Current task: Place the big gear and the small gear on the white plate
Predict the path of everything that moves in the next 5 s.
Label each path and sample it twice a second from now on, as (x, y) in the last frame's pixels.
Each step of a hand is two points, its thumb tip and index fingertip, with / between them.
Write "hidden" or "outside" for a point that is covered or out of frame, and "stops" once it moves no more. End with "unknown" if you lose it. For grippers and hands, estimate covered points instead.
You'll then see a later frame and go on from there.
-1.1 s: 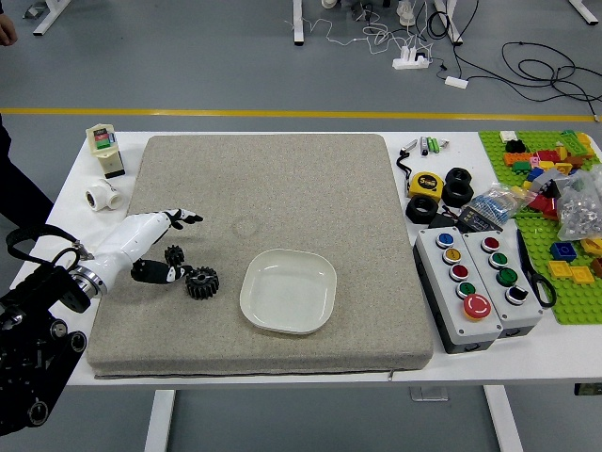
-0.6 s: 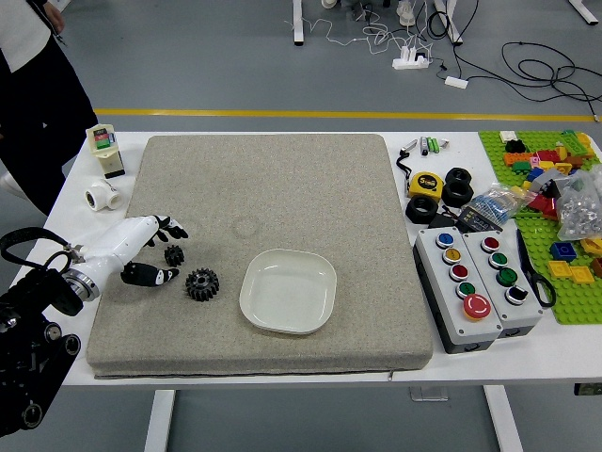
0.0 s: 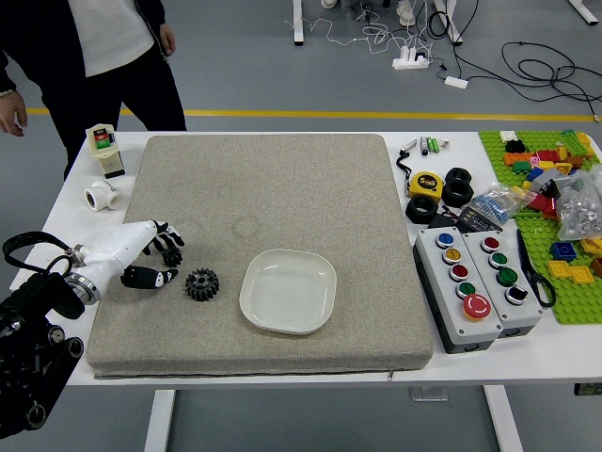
small black gear: (172, 256) (170, 257) (185, 246) (235, 251) (285, 281) (303, 305) stops
big black gear: (202, 283) (202, 283) (202, 283) (202, 283) (202, 283) (202, 283) (202, 283) (202, 283) (200, 279) (201, 270) (240, 258)
white and black robot hand: (176, 271)/(182, 244) (173, 267)/(180, 247) (187, 257)/(193, 236) (236, 265)/(245, 243) (278, 290)/(290, 258) (271, 302)/(291, 242) (245, 301)/(263, 253) (218, 299)/(236, 263) (206, 295)/(220, 269) (207, 287)/(220, 263) (247, 277)/(259, 251)
human hand on the left: (24, 125)/(21, 136) (89, 120)/(86, 129) (91, 129)/(83, 141) (91, 132)/(82, 144) (72, 137)/(66, 149) (31, 149)/(28, 155) (58, 134)/(56, 142) (85, 120)/(85, 128) (96, 116)/(95, 124) stops
human hand on the right: (167, 53)/(172, 51) (205, 56)/(214, 60) (198, 66)/(204, 66) (195, 64)/(202, 66) (209, 73)/(218, 78) (246, 98)/(259, 106) (248, 147)/(267, 156) (250, 196)/(275, 205) (237, 193)/(268, 209) (228, 178)/(262, 198) (228, 179)/(262, 198)

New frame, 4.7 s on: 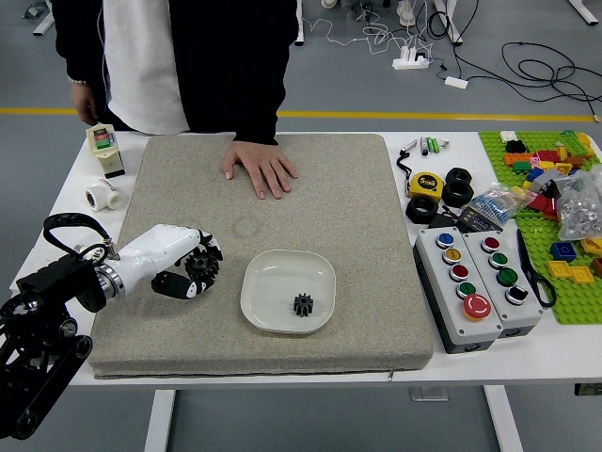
big black gear: (202, 266) (265, 253) (271, 270) (285, 281) stops
white and black robot hand: (209, 283)/(221, 258) (272, 273)/(285, 247) (278, 289)/(293, 263) (271, 280)/(295, 205) (217, 221)/(210, 165) (140, 198)/(124, 171) (128, 192)/(116, 179) (131, 194)/(119, 180) (129, 189)/(122, 174) (131, 181)/(121, 167) (134, 173)/(122, 157)
human hand on the left: (97, 117)/(96, 125) (97, 117)/(96, 125) (99, 113)/(98, 121) (56, 100)/(60, 108) outside outside outside outside outside outside outside
human hand on the right: (229, 178)/(262, 198) (228, 179)/(262, 198) (228, 178)/(262, 198) (123, 92)/(133, 100) outside outside outside outside outside outside outside

